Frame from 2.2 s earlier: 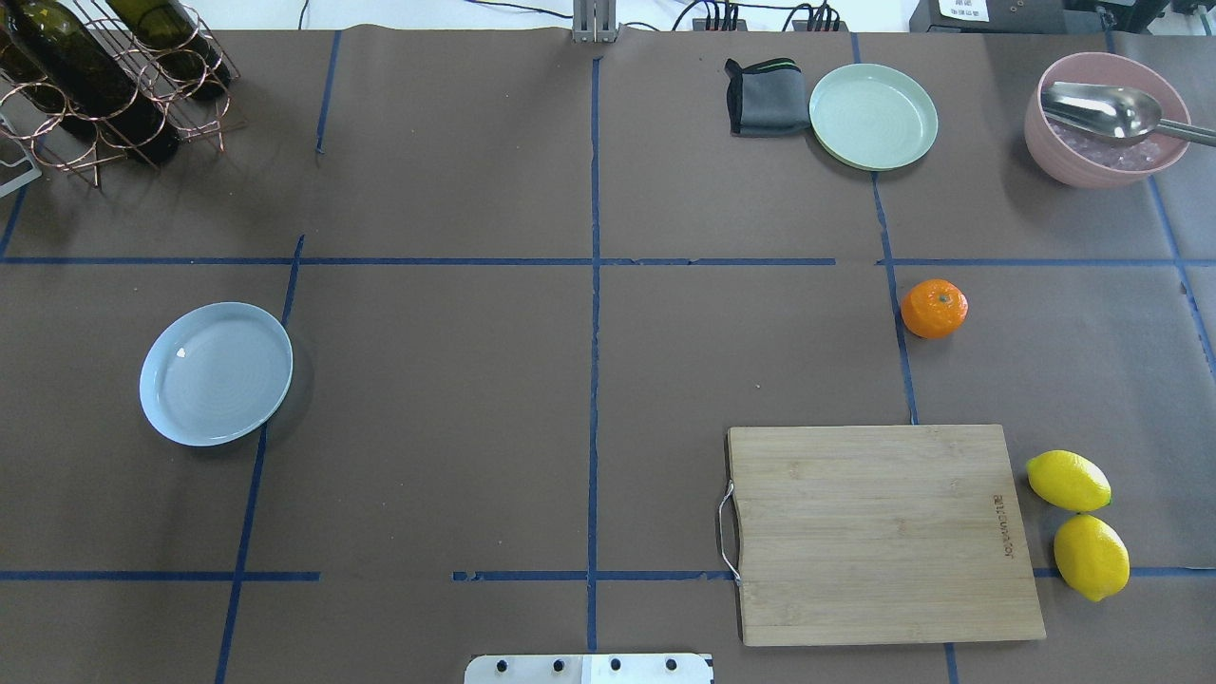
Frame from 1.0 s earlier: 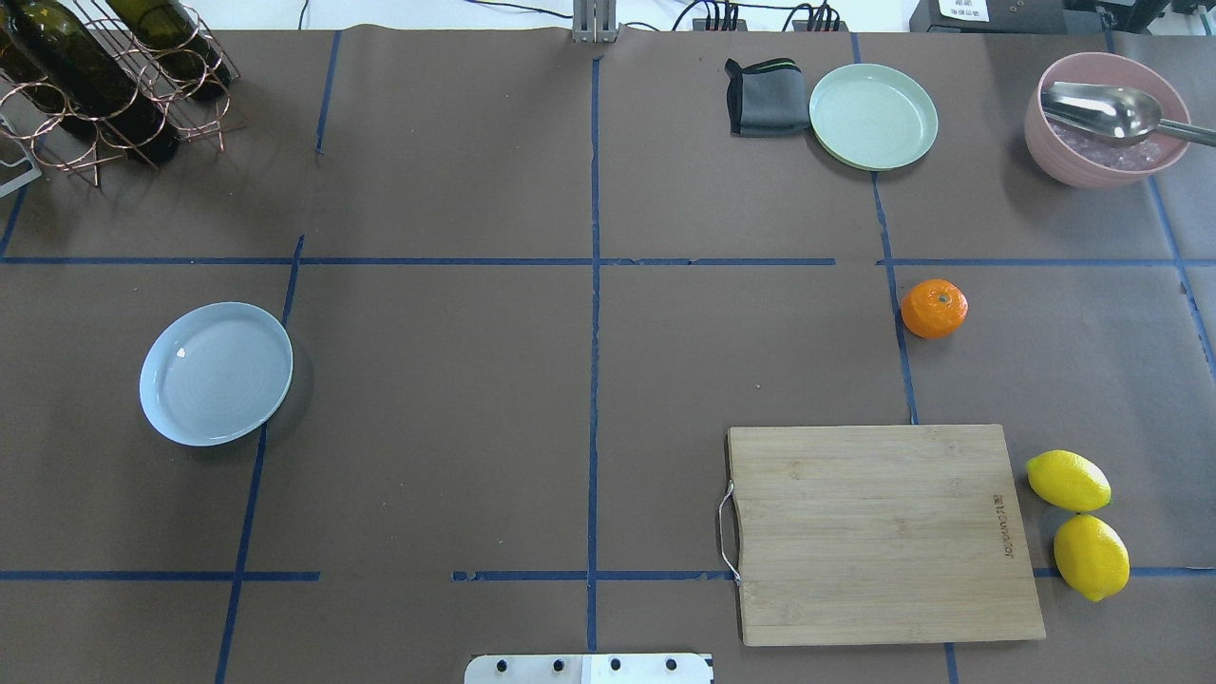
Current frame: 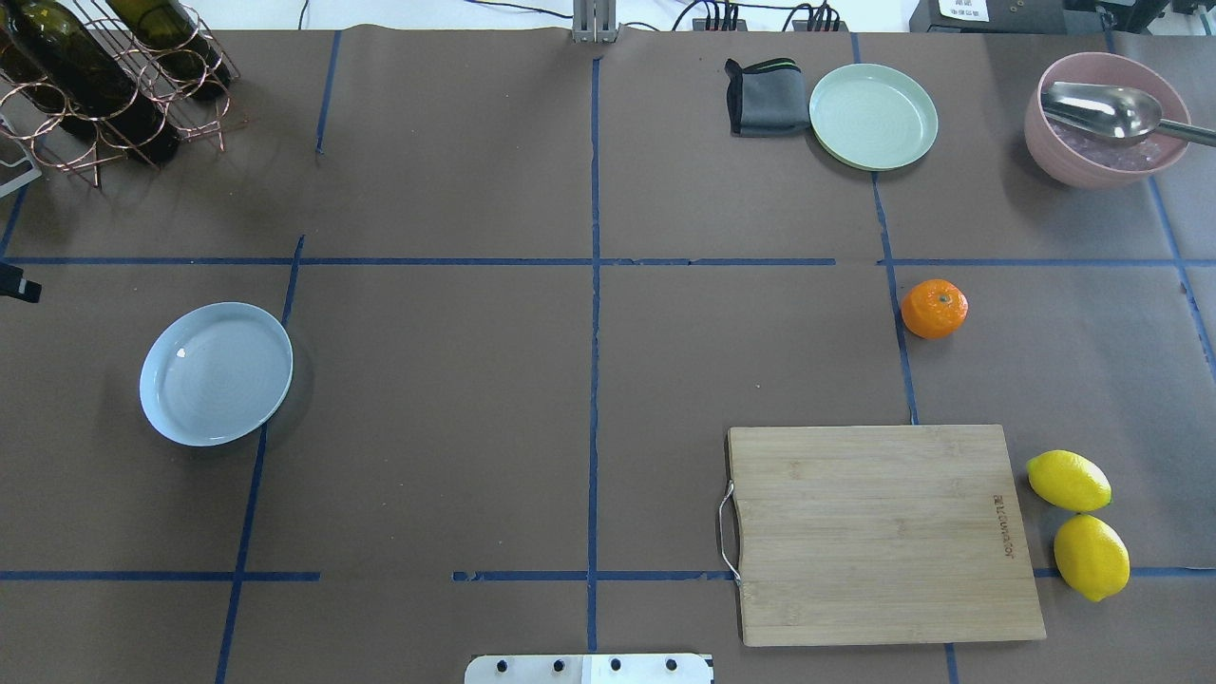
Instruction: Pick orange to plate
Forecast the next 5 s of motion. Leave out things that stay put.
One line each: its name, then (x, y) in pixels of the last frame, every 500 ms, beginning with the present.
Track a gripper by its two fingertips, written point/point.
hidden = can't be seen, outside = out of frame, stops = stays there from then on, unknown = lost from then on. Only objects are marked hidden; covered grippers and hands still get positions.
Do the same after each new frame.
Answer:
light blue plate: (217, 374) (217, 374) (217, 374) (218, 378) (220, 389) (293, 313) (456, 274) (556, 310) (577, 333) (598, 356) (599, 357)
robot's left gripper: outside/(41, 296) (81, 347)/(142, 344) (122, 379)/(174, 377) (140, 384)/(167, 383) (150, 386)/(151, 386) (180, 319)/(182, 318) (389, 287)/(391, 286) (516, 361)/(518, 361) (530, 379)/(533, 378) (482, 344)/(526, 322) (385, 299)/(454, 277)
robot's right gripper: outside outside outside outside outside outside outside outside outside outside (1094, 217)/(1164, 221)

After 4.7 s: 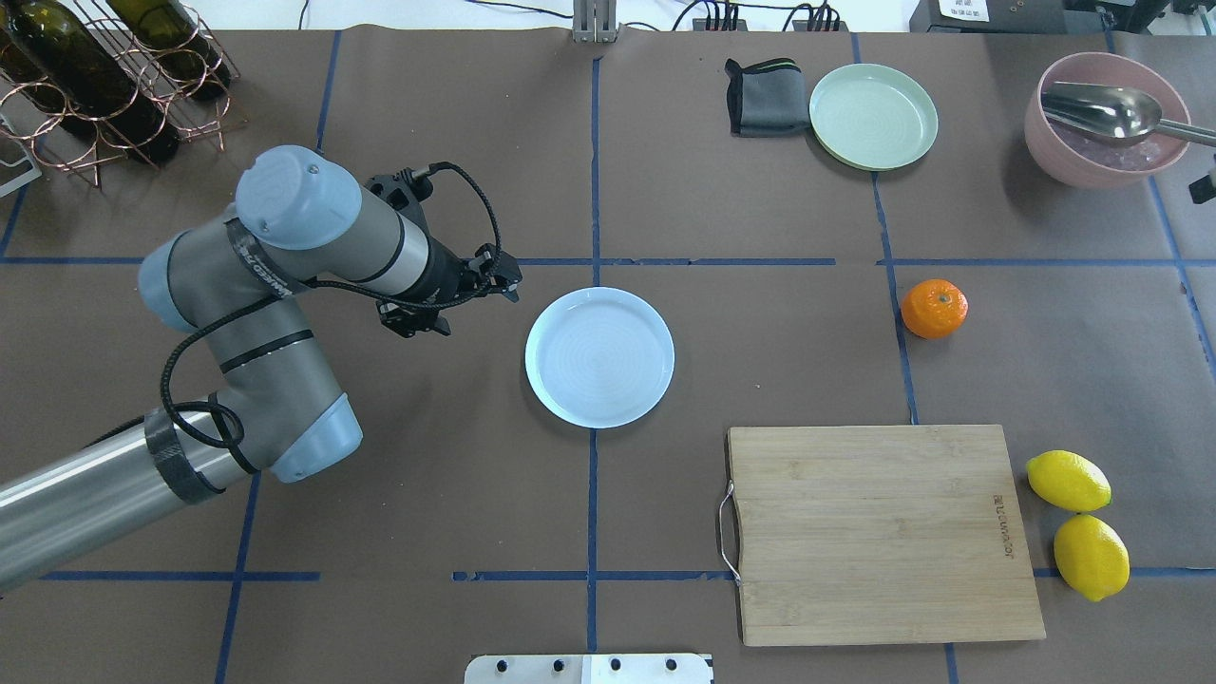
orange: (933, 308) (933, 308) (933, 308) (933, 308) (929, 307) (926, 306) (910, 297) (795, 285) (684, 305) (637, 326) (605, 344)
robot's left gripper: (451, 327)/(510, 299) (358, 285)/(430, 266) (303, 256)/(378, 242) (294, 253)/(369, 238) (293, 253)/(368, 239) (294, 254)/(368, 239) (266, 236)/(341, 229) (141, 190)/(216, 210) (8, 189)/(80, 228) outside outside
robot's right gripper: (1193, 197)/outside (1044, 232)/(1114, 236) (939, 280)/(1006, 275) (907, 301)/(972, 292) (900, 311)/(964, 301) (901, 316)/(961, 307) (879, 301)/(929, 293) (769, 282)/(822, 279) (648, 307)/(704, 305) (586, 338)/(640, 333) (573, 350)/(633, 344)

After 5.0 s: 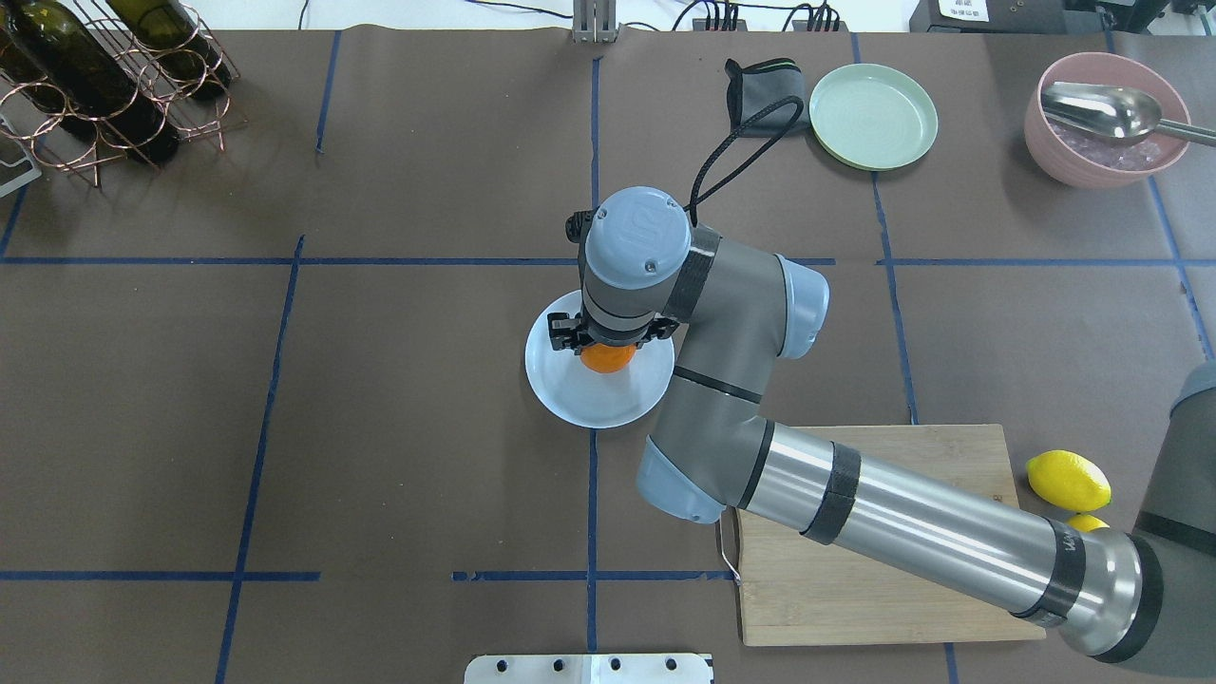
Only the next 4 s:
robot's right gripper: (575, 350)/(632, 344) (568, 333)/(639, 326) (677, 283)/(755, 270) (931, 236)/(1006, 209) (1190, 233)/outside outside outside outside outside

